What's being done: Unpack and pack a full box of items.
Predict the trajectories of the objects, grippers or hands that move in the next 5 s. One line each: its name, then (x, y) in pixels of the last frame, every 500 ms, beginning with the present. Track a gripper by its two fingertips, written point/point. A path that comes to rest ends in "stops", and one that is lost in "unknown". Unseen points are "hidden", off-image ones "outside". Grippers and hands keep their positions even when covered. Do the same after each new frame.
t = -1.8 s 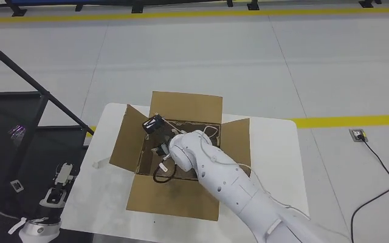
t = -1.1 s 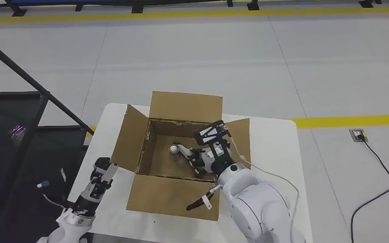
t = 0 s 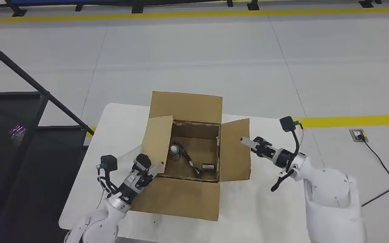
brown cardboard box: (181, 154) (181, 154) (181, 154) (181, 154) (181, 154) (181, 154) (181, 148) (181, 145) (182, 145) (181, 154) (181, 155)
robot's left gripper: (144, 156)/(163, 164) (145, 155)/(164, 160) (131, 149)/(147, 151) (99, 164)/(109, 170) (124, 195)/(128, 210) (133, 199)/(133, 219) (130, 187)/(122, 208) (134, 174)/(131, 187) (137, 167)/(141, 174) (140, 166)/(149, 173) (143, 163)/(154, 169)
robot's right gripper: (241, 139)/(253, 142) (223, 146)/(228, 136) (188, 149)/(202, 140) (180, 153)/(198, 143) (180, 151)/(198, 140) (188, 133)/(207, 129) (195, 125)/(215, 125) (209, 107)/(230, 113) (204, 105)/(218, 111) (211, 111)/(216, 110) (205, 117)/(209, 120)

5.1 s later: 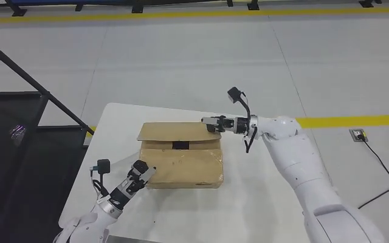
clear packing tape strip: (122, 162) (122, 162) (122, 163) (122, 163) (122, 163) (117, 161) (105, 156) (93, 151) (95, 138) (125, 131) (160, 149)
robot's left gripper: (143, 163)/(155, 169) (141, 161)/(154, 165) (129, 155)/(142, 157) (95, 157)/(107, 148) (110, 173)/(117, 162) (126, 174)/(122, 157) (117, 158)/(106, 144) (100, 147)/(90, 138) (108, 137)/(106, 130) (126, 134)/(131, 129) (147, 134)/(158, 130)
robot's right gripper: (203, 120)/(208, 124) (195, 132)/(201, 136) (194, 144)/(200, 146) (196, 143)/(202, 147) (196, 143)/(202, 147) (196, 143)/(202, 147) (196, 143)/(202, 147) (199, 137)/(206, 142) (208, 138)/(213, 143) (218, 139)/(219, 143) (226, 141)/(225, 145)

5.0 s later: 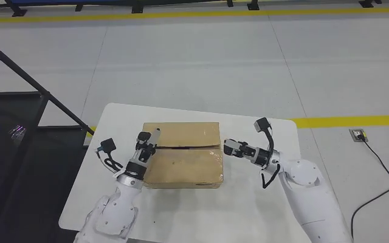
clear packing tape strip: (160, 149) (171, 159) (173, 160) (173, 160) (173, 160) (173, 160) (173, 160) (173, 160) (173, 160) (173, 156) (172, 151)
robot's left gripper: (147, 134)/(158, 130) (142, 132)/(147, 128) (84, 149)/(74, 146) (96, 157)/(87, 154) (102, 160)/(93, 158) (98, 162)/(87, 160) (98, 162)/(86, 160) (98, 162)/(86, 160) (98, 162)/(86, 159) (101, 162)/(91, 159) (111, 160)/(103, 158)
robot's right gripper: (226, 141)/(225, 145) (227, 149)/(224, 147) (220, 166)/(219, 155) (179, 203)/(189, 172) (166, 206)/(182, 172) (158, 192)/(180, 161) (162, 173)/(188, 146) (161, 204)/(177, 167) (156, 192)/(179, 160) (156, 174)/(182, 146) (159, 155)/(187, 133)

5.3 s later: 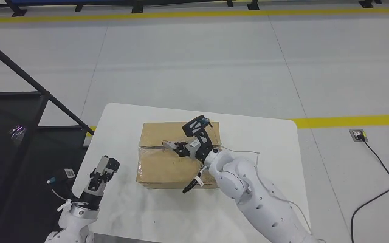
robot's left gripper: (112, 159)/(105, 157) (115, 158)/(108, 156) (113, 159)/(107, 157) (117, 158)/(112, 156) (118, 158)/(114, 155) (118, 157)/(113, 154) (117, 157)/(111, 155) stops
robot's right gripper: (161, 145)/(191, 125) (182, 128)/(211, 116) (192, 152)/(214, 129) (188, 160)/(210, 128) (196, 159)/(217, 127) (200, 154)/(221, 124) (197, 148)/(220, 119) (194, 142)/(219, 114) (193, 135)/(218, 109) (190, 134)/(214, 107) (193, 139)/(206, 114)

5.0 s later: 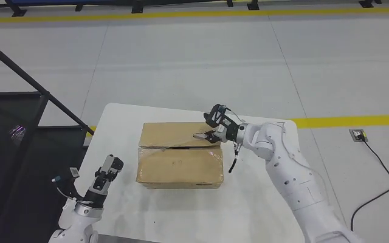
clear packing tape strip: (171, 143) (171, 143) (171, 143) (170, 144) (172, 146) (173, 149) stops
robot's left gripper: (116, 159)/(110, 156) (119, 158)/(114, 155) (119, 158)/(113, 156) (128, 150)/(117, 148) (140, 148)/(131, 145) (147, 147)/(139, 142) (152, 145)/(145, 140) (154, 146)/(148, 141) (157, 146)/(151, 141) stops
robot's right gripper: (193, 139)/(206, 114) (198, 137)/(201, 128) (197, 134)/(198, 130) (194, 137)/(194, 137) (196, 144)/(196, 144) (197, 148)/(197, 148) (197, 148)/(197, 147) (196, 151)/(203, 140) (201, 148)/(210, 136) (191, 161)/(197, 145) (182, 164)/(182, 164)

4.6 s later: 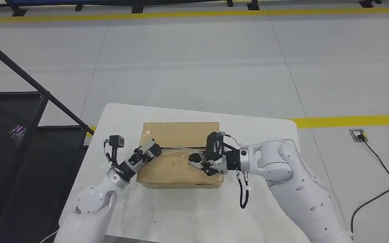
clear packing tape strip: (171, 151) (173, 151) (174, 151) (176, 150) (177, 149) stops
robot's left gripper: (157, 146)/(152, 140) (159, 146)/(153, 140) (167, 145)/(164, 139) (177, 143)/(176, 137) (186, 143)/(187, 136) (181, 136)/(179, 132) (116, 137)/(103, 141) (103, 152)/(89, 154) (105, 152)/(92, 152) (113, 154)/(103, 152) (130, 156)/(122, 153)
robot's right gripper: (187, 166)/(189, 158) (180, 163)/(180, 163) (185, 159)/(185, 159) (198, 167)/(198, 167) (208, 171)/(209, 171) (211, 158)/(211, 158) (199, 154)/(199, 153) (194, 142)/(194, 142) (190, 144)/(191, 144) (177, 144)/(177, 144) (165, 147)/(165, 147)

